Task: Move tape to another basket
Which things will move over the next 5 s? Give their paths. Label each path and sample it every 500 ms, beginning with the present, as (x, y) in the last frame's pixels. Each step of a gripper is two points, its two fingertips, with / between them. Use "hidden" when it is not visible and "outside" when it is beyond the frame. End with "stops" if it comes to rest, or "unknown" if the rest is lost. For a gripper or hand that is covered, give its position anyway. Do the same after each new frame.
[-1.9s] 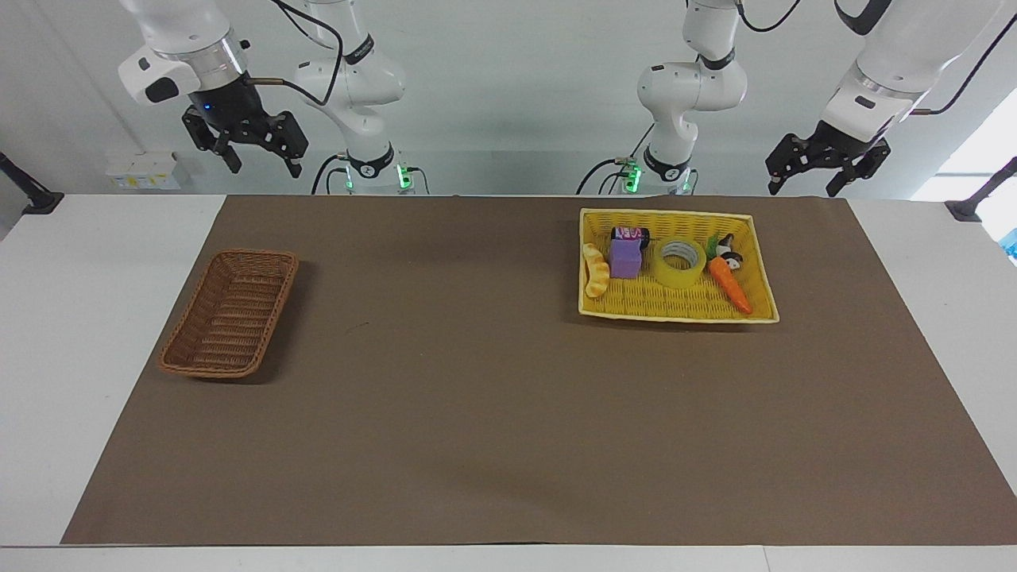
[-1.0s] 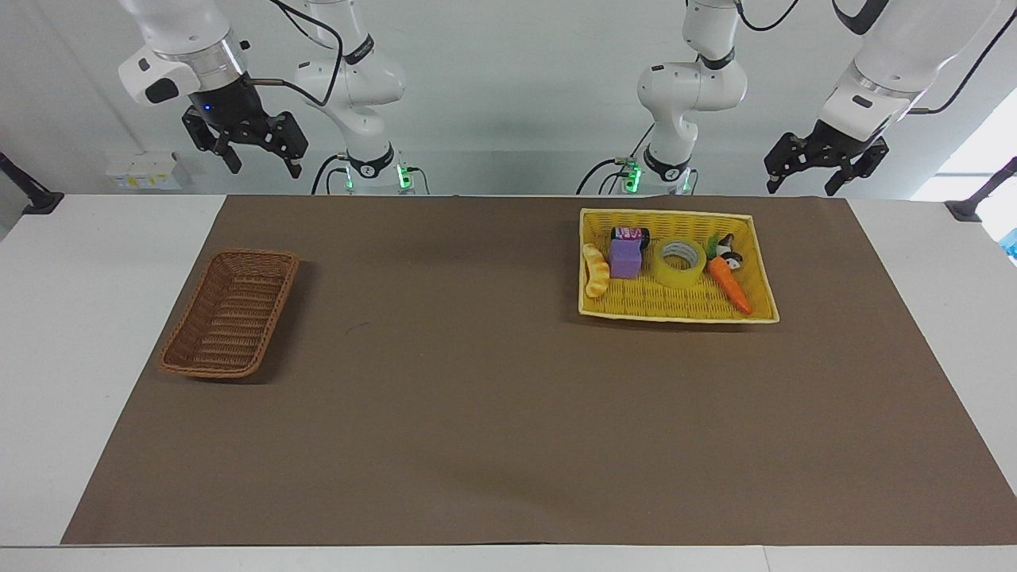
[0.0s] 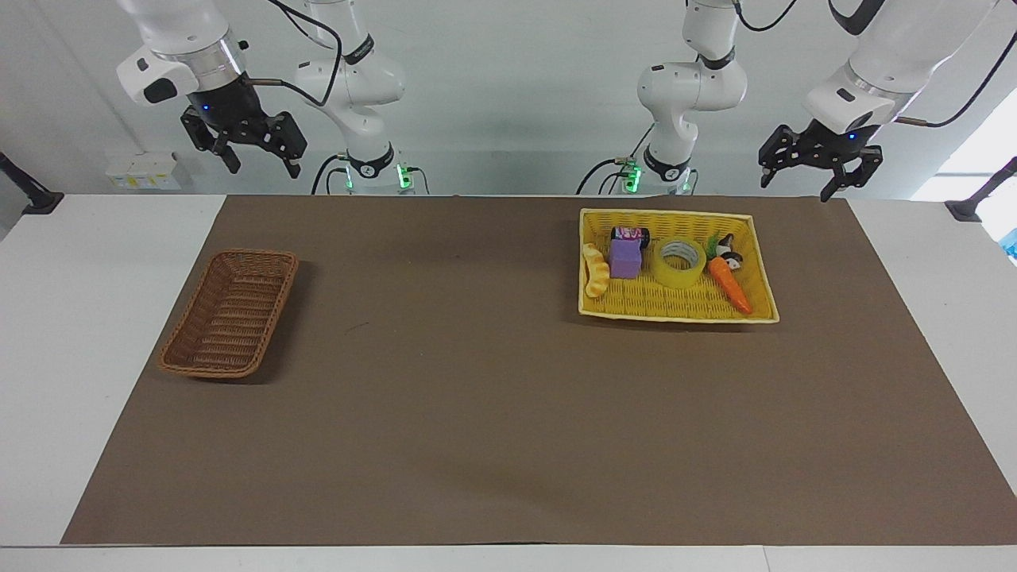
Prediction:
yellow tape roll: (679, 262) (679, 262) (679, 262) (679, 262) (679, 262) (678, 262) (674, 261) (678, 260) (710, 247) (614, 251) (559, 242)
robot's left gripper: (769, 184)/(825, 196) (760, 181)/(814, 201) (740, 191)/(785, 218) (724, 221)/(765, 246) (706, 243)/(742, 267) (688, 262)/(717, 278) (688, 272)/(697, 276) (717, 261)/(726, 266) (719, 258)/(729, 261) (634, 255)/(644, 256) (542, 239)/(551, 239)
robot's right gripper: (238, 168)/(294, 173) (238, 168)/(293, 173) (238, 169)/(293, 173) (237, 168)/(291, 173) (237, 168)/(292, 173) (238, 167)/(293, 172) (239, 167)/(293, 172) (239, 168)/(293, 172) (234, 168)/(288, 173) (235, 169)/(290, 173) (273, 176)/(326, 173)

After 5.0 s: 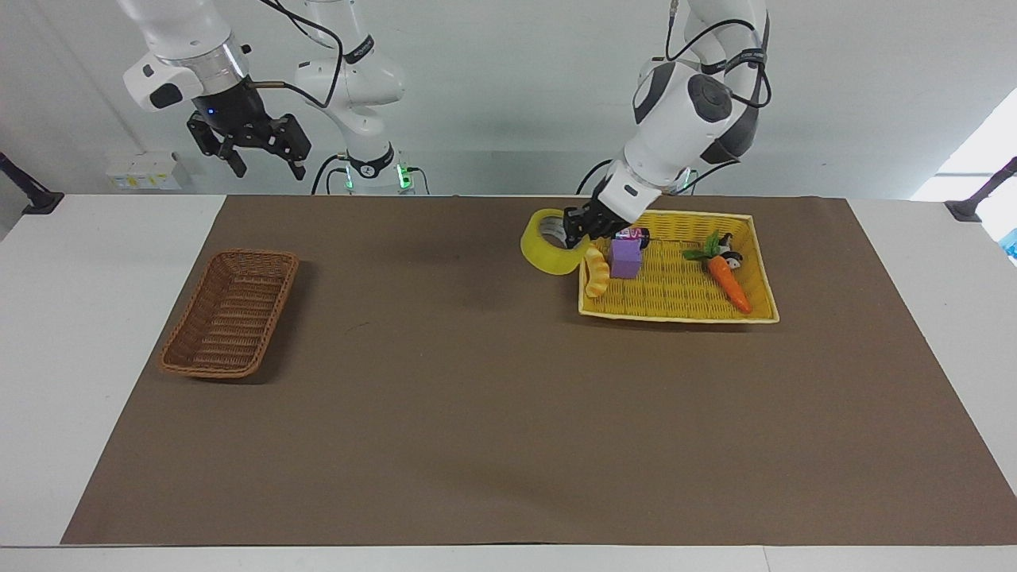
yellow tape roll: (555, 241) (503, 223) (495, 220) (490, 219) (480, 217) (474, 219) (456, 214) (352, 212) (256, 246) (236, 287) (232, 307)
robot's left gripper: (536, 237)/(545, 236) (511, 225)/(520, 224) (508, 223)/(517, 222) (501, 222)/(510, 221) (490, 220)/(498, 220) (487, 222)/(495, 222) (465, 207)/(485, 209) (482, 198)/(502, 200) (534, 232)/(563, 228) (615, 251)/(652, 245) (729, 251)/(779, 250)
robot's right gripper: (282, 178)/(335, 173) (336, 206)/(382, 186) (374, 222)/(412, 196) (432, 231)/(469, 205) (436, 232)/(472, 208) (449, 223)/(471, 211) (426, 216)/(443, 207) (336, 222)/(339, 222) (248, 251)/(250, 251) (218, 309)/(220, 309) (221, 315)/(223, 315)

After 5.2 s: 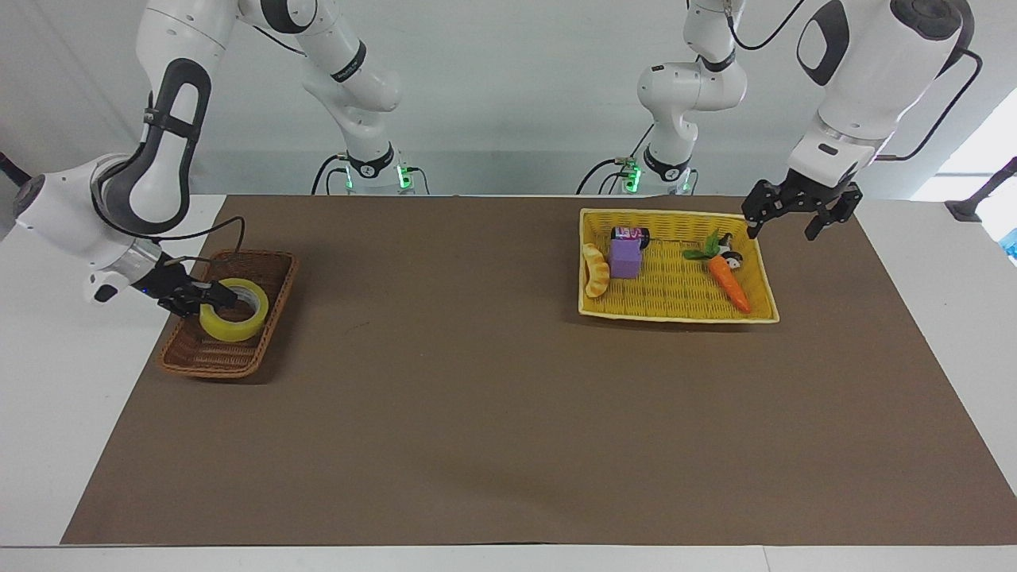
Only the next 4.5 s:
robot's left gripper: (756, 235)/(809, 235) (773, 203)/(832, 206) stops
robot's right gripper: (224, 316)/(225, 316) (204, 317)/(233, 311) (179, 313)/(221, 302) (203, 283)/(254, 281) (257, 243)/(308, 249) (275, 208)/(328, 215) (246, 175)/(302, 182) (246, 178)/(303, 183) (246, 174)/(303, 178) (244, 168)/(301, 172)

